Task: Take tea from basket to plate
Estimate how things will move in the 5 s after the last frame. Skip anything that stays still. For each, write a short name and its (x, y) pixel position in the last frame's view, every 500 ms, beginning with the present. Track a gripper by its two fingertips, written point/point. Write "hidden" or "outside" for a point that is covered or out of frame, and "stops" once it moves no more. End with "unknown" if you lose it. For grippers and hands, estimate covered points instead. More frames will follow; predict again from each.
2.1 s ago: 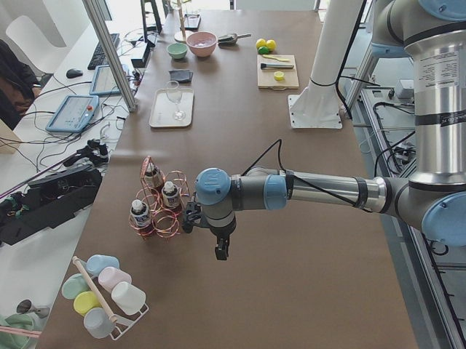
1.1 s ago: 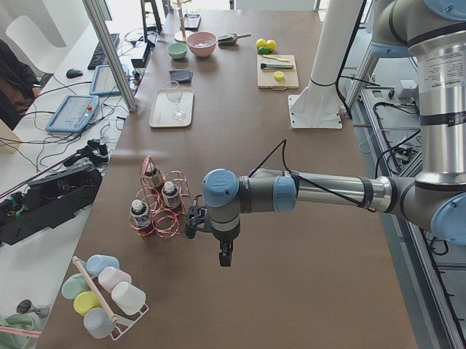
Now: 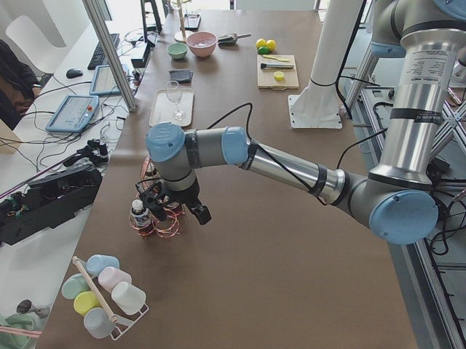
robot's left gripper: (203, 223)/(185, 203) (181, 199)/(153, 194) (156, 190)/(126, 190) (154, 190)/(124, 191) (156, 191)/(126, 192) (155, 187)/(125, 188) (159, 178)/(131, 178) (156, 174)/(130, 174) (158, 172)/(132, 173) (156, 173)/(140, 174) (151, 166)/(145, 166)
robot's right gripper: (234, 5)/outside (234, 5)/outside (234, 5)/outside (234, 5)/outside (233, 5)/outside (233, 5)/outside (233, 5)/outside (233, 6)/outside (229, 8)/(230, 2) (222, 14)/(221, 9) (218, 25)/(215, 22)

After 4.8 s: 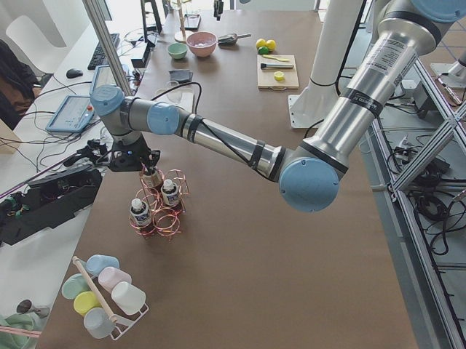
copper wire basket: (159, 201) (169, 184) (192, 153) (217, 122) (233, 105) (240, 102) (248, 99) (250, 98) stops
tea bottle with white cap: (153, 180) (160, 164) (183, 135) (206, 105) (221, 89) (229, 86) (237, 83) stops
tea bottle with white cap: (142, 216) (155, 199) (179, 166) (205, 132) (221, 114) (229, 110) (238, 106) (240, 105) stops
tea bottle with white cap: (171, 196) (181, 179) (203, 148) (226, 116) (240, 99) (247, 96) (254, 92) stops
robot's left gripper: (151, 171)/(144, 172) (159, 153)/(153, 153) (186, 122)/(181, 122) (216, 85)/(212, 85) (235, 63)/(231, 63) (240, 58)/(236, 58) (247, 65)/(242, 65) (247, 67)/(243, 68) (250, 65)/(246, 66) (252, 64)/(248, 65) (253, 63)/(249, 64)
robot's right gripper: (219, 21)/(216, 17) (219, 34)/(215, 34) (231, 50)/(221, 50) (236, 59)/(223, 57) (236, 65)/(222, 62) (237, 67)/(223, 64) (237, 68)/(224, 65) (239, 69)/(225, 66) (238, 68)/(225, 64) (242, 60)/(227, 56) (248, 61)/(234, 58)

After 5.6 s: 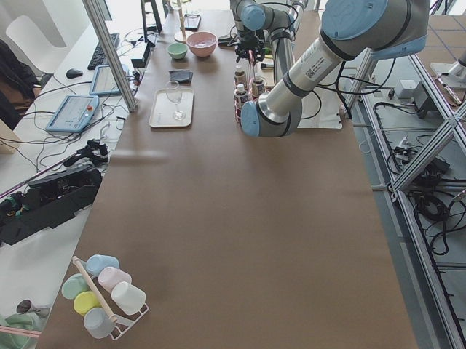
copper wire basket: (253, 97) (253, 97) (253, 97) (252, 97) (252, 97) (252, 97) (253, 97) (253, 97) (253, 97) (245, 102) (227, 114)
tea bottle with white cap: (240, 82) (241, 82) (241, 82) (240, 82) (239, 81) (238, 79) (240, 72) (241, 64) (233, 60) (218, 60) (197, 63)
tea bottle with white cap: (242, 103) (242, 103) (242, 103) (243, 103) (243, 103) (244, 103) (244, 103) (244, 103) (244, 103) (235, 109) (215, 123)
tea bottle with white cap: (258, 92) (259, 92) (259, 92) (259, 91) (258, 91) (258, 91) (259, 91) (260, 91) (260, 91) (252, 96) (234, 108)
robot's right gripper: (252, 66)/(237, 62) (250, 69)/(235, 64) (246, 71)/(233, 66) (243, 71)/(234, 68) (240, 71)/(234, 69) (239, 68)/(233, 66) (241, 61)/(235, 58) (241, 48)/(236, 46) (236, 45)/(230, 42) (217, 47)/(213, 44) (195, 53)/(191, 50)

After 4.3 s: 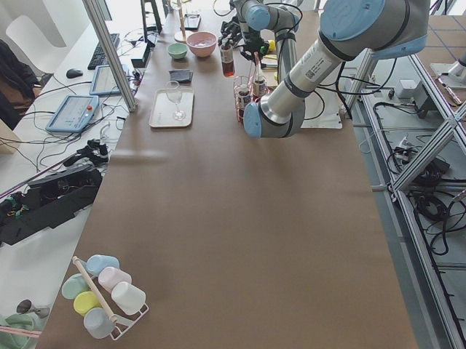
copper wire basket: (253, 97) (235, 108) (216, 120) (198, 137) (181, 165) (163, 192) (161, 200) (165, 197) stops
tea bottle with white cap: (227, 59) (206, 62) (185, 65) (171, 68) (171, 73) (171, 78) (172, 82) stops
tea bottle with white cap: (244, 103) (224, 117) (204, 131) (184, 150) (164, 178) (143, 207) (140, 215) (145, 213) stops
tea bottle with white cap: (260, 91) (242, 103) (225, 115) (207, 132) (190, 160) (172, 188) (170, 196) (173, 194) stops
robot's left gripper: (260, 65)/(256, 66) (253, 65)/(249, 66) (231, 69)/(227, 70) (197, 105)/(191, 106) (162, 143)/(157, 143) (145, 172)/(140, 172) (150, 180)/(136, 181) (163, 182)/(138, 183) (200, 197)/(175, 194) (224, 220)/(202, 209) (240, 243)/(221, 224)
robot's right gripper: (226, 46)/(222, 43) (204, 51)/(200, 48) (180, 54)/(177, 51) (158, 51)/(156, 48) (156, 58)/(154, 54) (164, 65)/(162, 62) (167, 69)/(166, 66) (169, 70)/(167, 67) (174, 71)/(169, 63) (179, 69)/(173, 61) (192, 68)/(184, 61)

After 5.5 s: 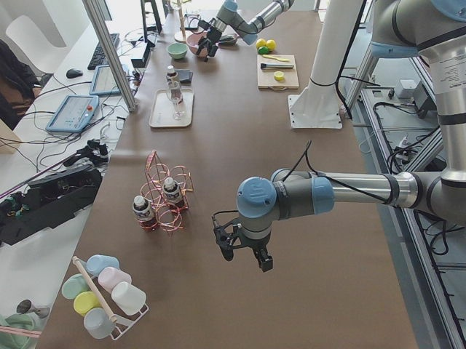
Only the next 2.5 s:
robot's left gripper: (262, 265)/(249, 239) (267, 276)/(258, 247) (253, 263)/(246, 235) (243, 247)/(240, 221) (243, 244)/(241, 218) (245, 243)/(242, 216)
robot's right gripper: (205, 61)/(198, 54) (211, 39)/(207, 33) (228, 31)/(228, 24) (234, 18)/(236, 11) (237, 13)/(241, 7) (238, 14)/(242, 7)

